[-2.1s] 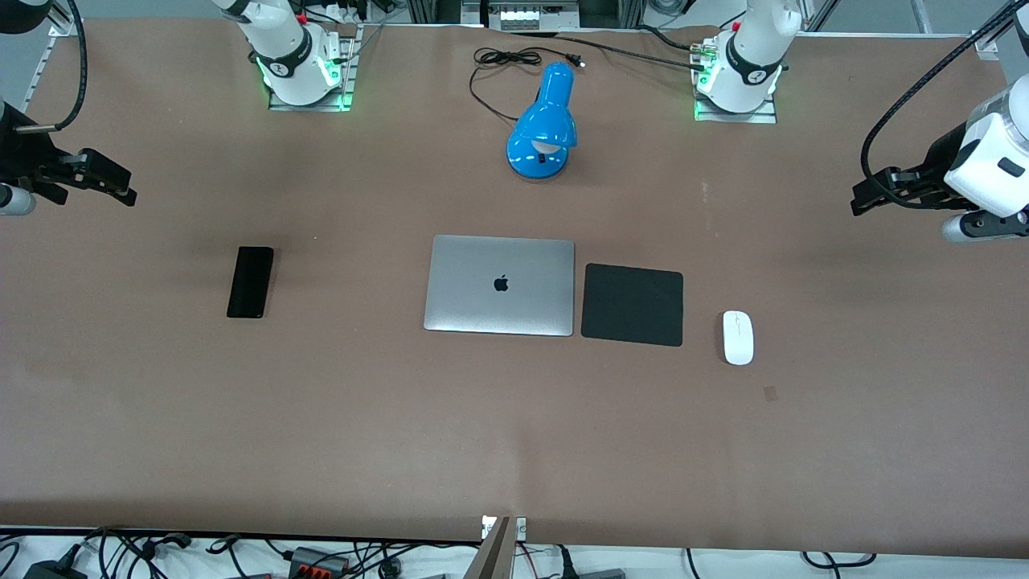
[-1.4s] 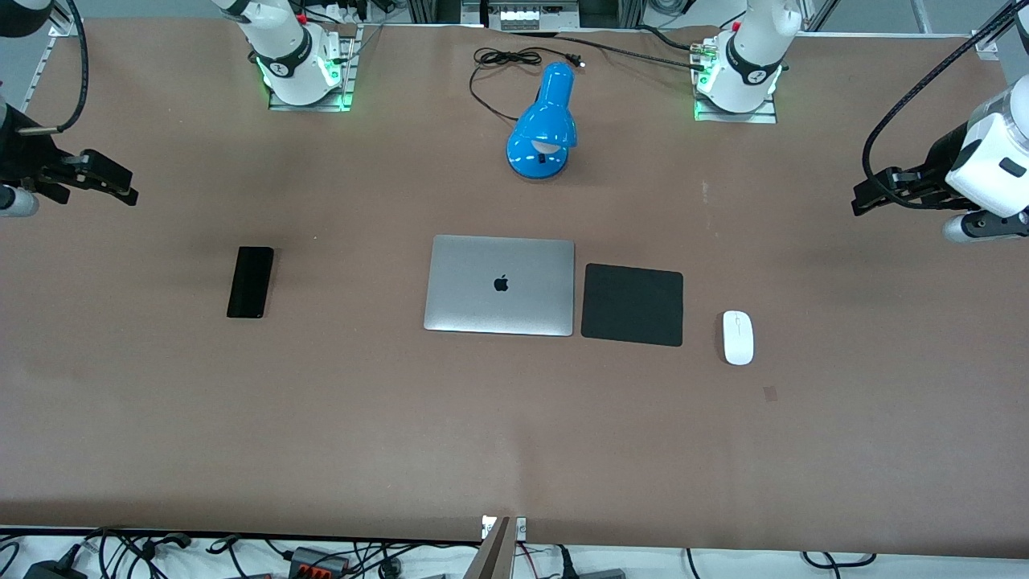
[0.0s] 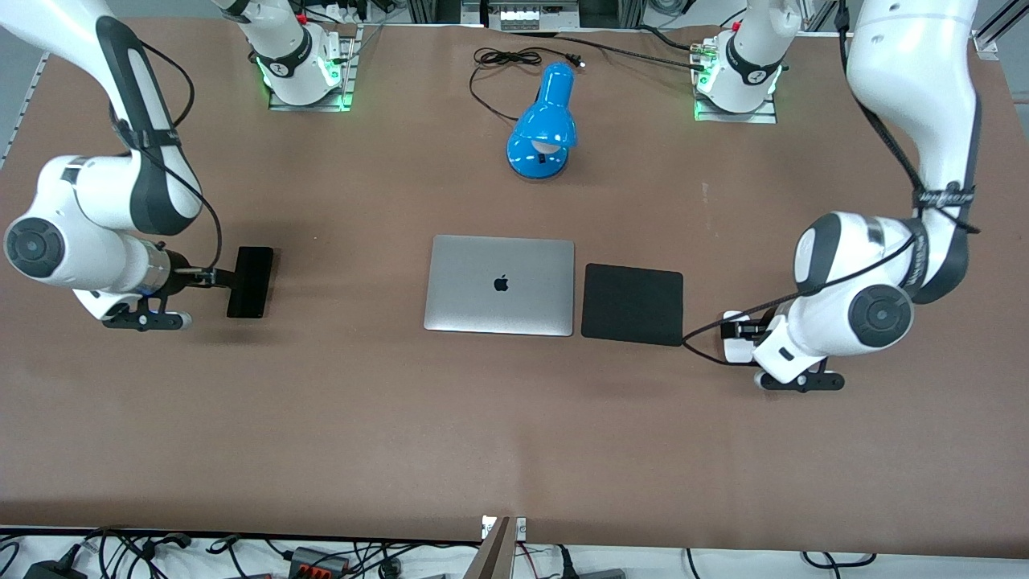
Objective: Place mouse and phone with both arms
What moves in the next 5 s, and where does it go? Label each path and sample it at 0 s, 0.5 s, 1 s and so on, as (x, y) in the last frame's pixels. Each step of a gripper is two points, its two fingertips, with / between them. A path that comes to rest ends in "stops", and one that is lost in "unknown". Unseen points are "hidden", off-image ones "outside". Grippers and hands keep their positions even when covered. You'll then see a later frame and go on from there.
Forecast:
black smartphone: (251, 281) (251, 281) (251, 281) (251, 281) (251, 281) (251, 281) (251, 281) (251, 281) (271, 282) (292, 283) (324, 285)
white computer mouse: (738, 338) (738, 338) (738, 338) (738, 338) (738, 338) (737, 337) (736, 336) (735, 335) (699, 323) (663, 311) (646, 306)
robot's left gripper: (728, 333)/(776, 332) (718, 340)/(763, 340) (715, 340)/(757, 339) (715, 341)/(757, 340) (715, 342)/(758, 342) (720, 344)/(759, 344) (724, 344)/(752, 344) (720, 342)/(749, 342) (663, 325)/(691, 325) (632, 312)/(660, 313) (625, 310)/(653, 312)
robot's right gripper: (186, 281)/(231, 283) (205, 287)/(247, 291) (223, 286)/(263, 291) (231, 280)/(270, 286) (229, 280)/(268, 285) (228, 277)/(267, 284) (229, 275)/(268, 282) (234, 275)/(267, 281) (234, 275)/(268, 280) (253, 279)/(292, 279) (335, 287)/(370, 289)

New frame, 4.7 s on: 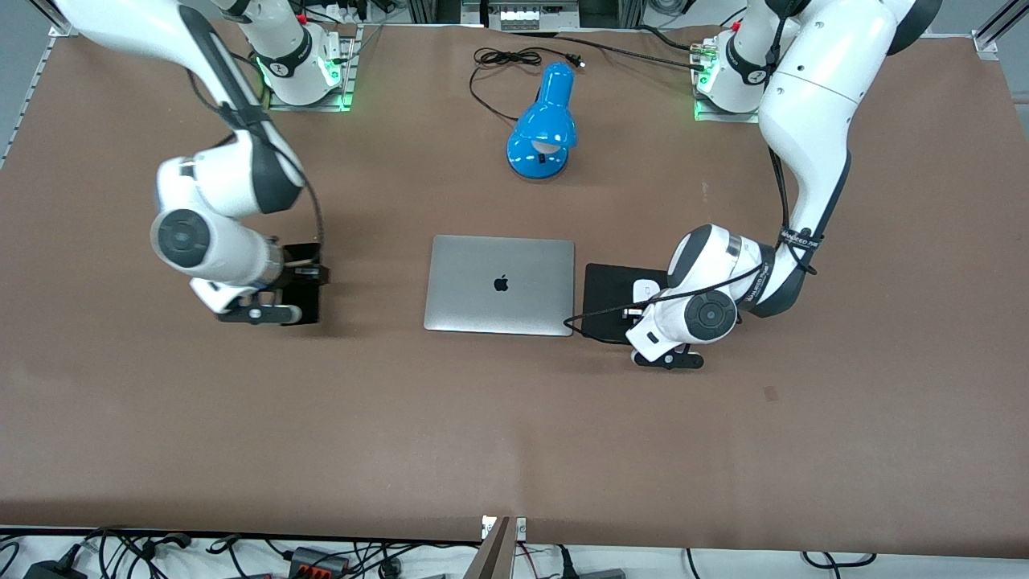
black smartphone: (301, 283) (340, 286) (380, 288) (398, 289) stops
robot's left gripper: (631, 312)/(658, 313) (623, 309)/(651, 311) (624, 315)/(666, 317) (709, 307)/(759, 304) (833, 253)/(887, 244) (839, 244)/(896, 235) (821, 244)/(878, 237) (822, 229)/(881, 221) (831, 211)/(892, 203) stops
robot's right gripper: (282, 279)/(319, 280) (357, 289)/(391, 293) (371, 283)/(404, 289) (378, 281)/(411, 287) (379, 281)/(417, 287) (358, 289)/(401, 297) (267, 301)/(320, 309) (168, 285)/(230, 290) (58, 275)/(122, 279) (32, 262)/(99, 265) (61, 230)/(126, 231)

